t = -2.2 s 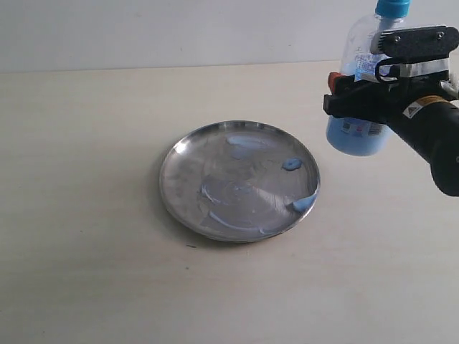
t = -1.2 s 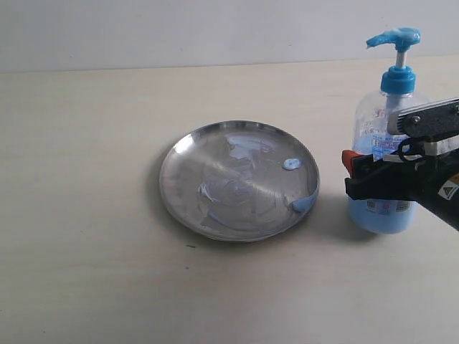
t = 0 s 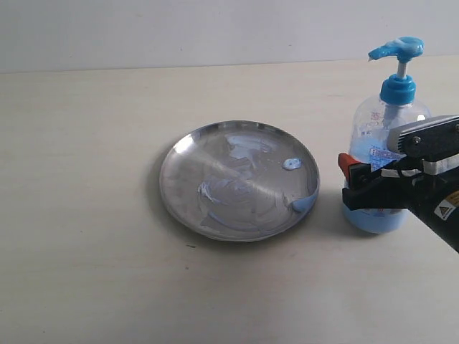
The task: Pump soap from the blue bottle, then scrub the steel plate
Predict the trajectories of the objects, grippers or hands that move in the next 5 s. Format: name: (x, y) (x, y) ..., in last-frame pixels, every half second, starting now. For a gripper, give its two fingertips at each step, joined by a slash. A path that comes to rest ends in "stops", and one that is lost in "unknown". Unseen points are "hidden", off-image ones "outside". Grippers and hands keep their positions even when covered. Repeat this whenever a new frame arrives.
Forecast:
blue soap pump bottle: (386, 153) (386, 153) (388, 156) (393, 158) stops
robot's left gripper: outside outside outside outside outside outside outside outside outside (57, 46)/(57, 47) (144, 10)/(145, 11)
robot's right gripper: (340, 158)/(398, 143) (339, 165)/(401, 150) (347, 160)/(412, 146) (365, 150)/(436, 139) (392, 146)/(450, 144) (418, 154)/(420, 153) outside outside stops

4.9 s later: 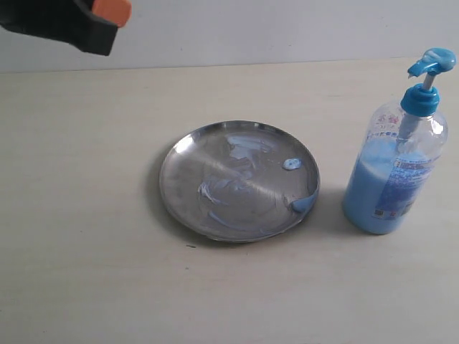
robot's left gripper: (126, 10)/(127, 10) (197, 77)/(198, 78) (200, 96)/(201, 97) (206, 90)/(206, 90) (235, 123)/(235, 123) (283, 139)/(283, 139) (316, 161)/(317, 161) (308, 159)/(309, 159) (310, 153)/(310, 153) (303, 163)/(303, 164) (302, 169)/(302, 169)

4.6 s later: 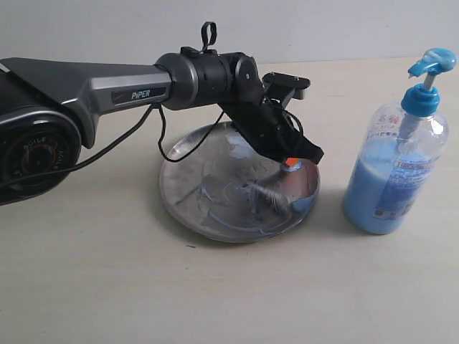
robot's left gripper: (302, 164)/(302, 164) (304, 169)/(305, 170) (310, 160)/(311, 160) (293, 165)/(294, 165) (291, 172)/(292, 173) (306, 168)/(307, 168) (303, 162)/(304, 162) (291, 168)/(292, 168) (302, 175)/(302, 175) (305, 162)/(306, 162) (292, 168)/(292, 168)

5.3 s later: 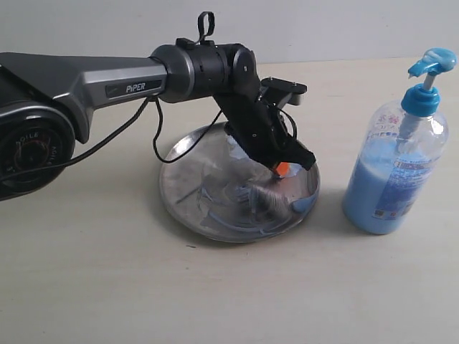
robot's left gripper: (293, 175)/(294, 176) (308, 163)/(309, 163) (292, 169)/(293, 170) (298, 182)/(299, 182) (311, 163)/(311, 163) (298, 163)/(298, 163) (295, 175)/(295, 176) (308, 171)/(308, 171) (297, 160)/(297, 161) (297, 176)/(298, 176) (307, 167)/(307, 167)

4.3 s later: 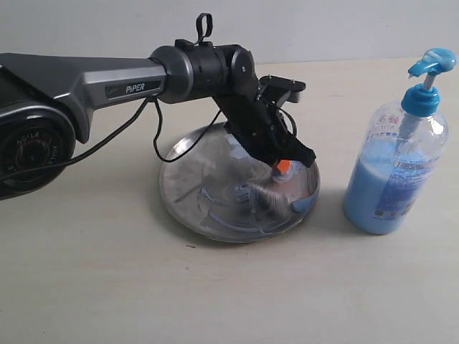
robot's left gripper: (293, 172)/(293, 172) (304, 175)/(304, 175) (302, 161)/(303, 161) (302, 176)/(303, 176) (304, 161)/(304, 162) (294, 171)/(295, 171) (309, 176)/(309, 176) (308, 107)/(308, 107) (295, 85)/(296, 85) (276, 55)/(277, 55) (179, 13)/(180, 13)

